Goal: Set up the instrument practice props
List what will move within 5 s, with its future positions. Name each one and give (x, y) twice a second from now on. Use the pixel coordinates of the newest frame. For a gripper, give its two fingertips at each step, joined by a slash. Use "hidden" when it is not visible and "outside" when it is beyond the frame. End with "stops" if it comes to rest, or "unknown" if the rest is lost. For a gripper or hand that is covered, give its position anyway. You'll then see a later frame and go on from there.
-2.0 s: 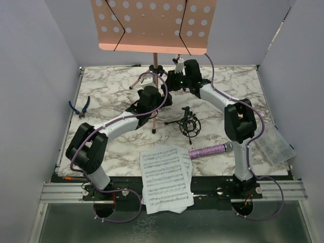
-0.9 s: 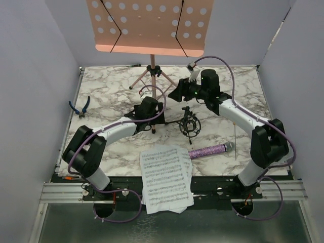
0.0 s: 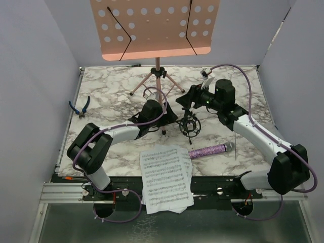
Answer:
sheet music page: (166, 180) (166, 180) (166, 180) (166, 180) (166, 180) (166, 180) (167, 180) (167, 177) (165, 156) (154, 130) (149, 120)
robot's left gripper: (165, 121)/(177, 117) (165, 123)/(179, 119) (146, 124)/(159, 118) (137, 134)/(149, 127) (136, 148)/(146, 141) (139, 151)/(148, 144) (144, 154)/(149, 151) (148, 150)/(148, 150) (150, 131)/(150, 131) (143, 115)/(143, 115) (147, 110)/(147, 110)
robot's right gripper: (176, 100)/(184, 96) (177, 102)/(185, 99) (176, 104)/(185, 101) (177, 103)/(186, 101) (180, 104)/(188, 103) (181, 109)/(189, 108) (182, 112)/(190, 110) (182, 113)/(189, 111) (180, 113)/(187, 110) (182, 115)/(188, 111) (180, 118)/(184, 109)

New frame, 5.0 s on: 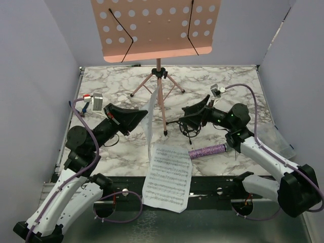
sheet music page: (149, 120) (154, 123) (159, 126) (167, 129) (173, 131) (174, 128) (175, 123) (175, 121) (175, 121) (173, 123) (173, 124)
robot's left gripper: (147, 110)/(147, 110) (151, 111)/(151, 111) (148, 114)/(148, 114) (151, 113)/(151, 113) (152, 112)/(152, 112) (146, 110)/(155, 113) (145, 122)/(156, 125) (149, 124)/(159, 128) (160, 124)/(166, 130) (161, 121)/(165, 129) (163, 124)/(165, 128)
robot's right gripper: (180, 118)/(184, 109) (175, 120)/(176, 111) (173, 119)/(169, 112) (177, 122)/(174, 117) (181, 122)/(180, 122) (182, 117)/(182, 117) (183, 110)/(183, 110) (183, 108)/(183, 108) (182, 108)/(182, 108) (181, 109)/(181, 109) (180, 112)/(180, 112)

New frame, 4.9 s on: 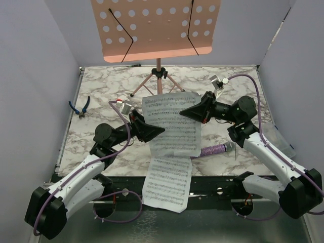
sheet music page: (173, 124) (172, 125) (172, 126) (169, 123) (167, 121) (166, 120) (166, 119) (165, 118) (166, 114) (168, 106) (171, 94)
robot's left gripper: (162, 123)/(164, 128) (164, 128)/(164, 128) (163, 129)/(163, 129) (162, 129)/(162, 129) (161, 128)/(161, 128) (159, 128)/(159, 128) (159, 127)/(159, 127) (158, 126)/(158, 126) (159, 123)/(159, 123) (161, 113)/(161, 113) (161, 101)/(161, 101)
robot's right gripper: (180, 112)/(180, 111) (180, 112)/(180, 112) (180, 114)/(180, 111) (180, 115)/(184, 106) (180, 115)/(185, 107) (178, 118)/(178, 112) (178, 118)/(177, 115) (179, 119)/(182, 111) (179, 118)/(184, 111) (185, 113)/(193, 106) (189, 99)/(199, 92)

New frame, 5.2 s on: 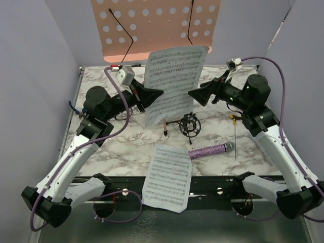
sheet music page: (173, 85) (175, 60) (170, 38) (154, 27) (144, 23) (144, 22) (146, 22) (152, 21) (156, 21) (161, 21) (175, 21)
robot's left gripper: (162, 90)/(162, 90) (165, 65)/(165, 65) (158, 40)/(158, 40) (141, 20)/(141, 20) (132, 16)/(132, 16) (131, 12)/(131, 12) (132, 13)/(132, 13) (141, 16)/(141, 16) (144, 15)/(144, 15) (152, 16)/(152, 16) (168, 14)/(168, 14)
robot's right gripper: (189, 91)/(200, 85) (195, 70)/(208, 63) (197, 57)/(212, 51) (195, 46)/(210, 41) (193, 36)/(203, 33) (188, 35)/(194, 33) (186, 31)/(190, 29) (185, 30)/(187, 29) stops

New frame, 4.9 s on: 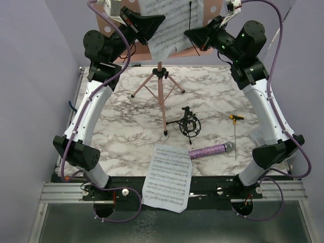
sheet music page: (172, 21) (185, 21) (191, 21) (190, 21) stops
robot's left gripper: (162, 14)/(162, 14) (174, 16)/(174, 16) (179, 16)/(179, 16) (178, 15)/(179, 16) (175, 17)/(183, 23) (162, 22)/(175, 31) (153, 36)/(168, 49) (148, 75)/(160, 87) (138, 115)/(150, 118) (134, 133)/(145, 131) (133, 142)/(145, 136)
robot's right gripper: (186, 31)/(186, 31) (187, 33)/(187, 32) (188, 33)/(188, 33) (187, 33)/(188, 33) (186, 37)/(189, 35) (188, 39)/(195, 36) (191, 47)/(203, 39) (190, 69)/(202, 61) (190, 95)/(202, 90) (193, 109)/(205, 106) (197, 118)/(211, 119)

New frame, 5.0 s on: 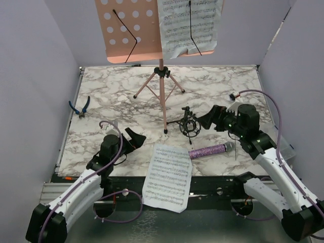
sheet music page: (169, 178) (169, 178) (169, 178) (168, 179) (168, 179) (168, 177) (173, 176) (173, 171) (173, 171) (171, 171) (169, 170)
robot's left gripper: (133, 142)/(145, 136) (139, 145)/(151, 141) (145, 148)/(155, 145) (151, 149)/(161, 147) (154, 148)/(164, 146) (154, 146)/(164, 145) (151, 136)/(162, 135) (146, 125)/(157, 129) (150, 121)/(161, 133) (156, 132)/(162, 149) (158, 137)/(162, 153)
robot's right gripper: (197, 119)/(211, 119) (197, 140)/(209, 143) (192, 154)/(202, 158) (191, 160)/(199, 163) (185, 164)/(189, 166) (182, 159)/(183, 159) (185, 160)/(185, 159) (184, 152)/(185, 152) (177, 156)/(177, 156) (176, 156)/(176, 156) (175, 155)/(175, 155)

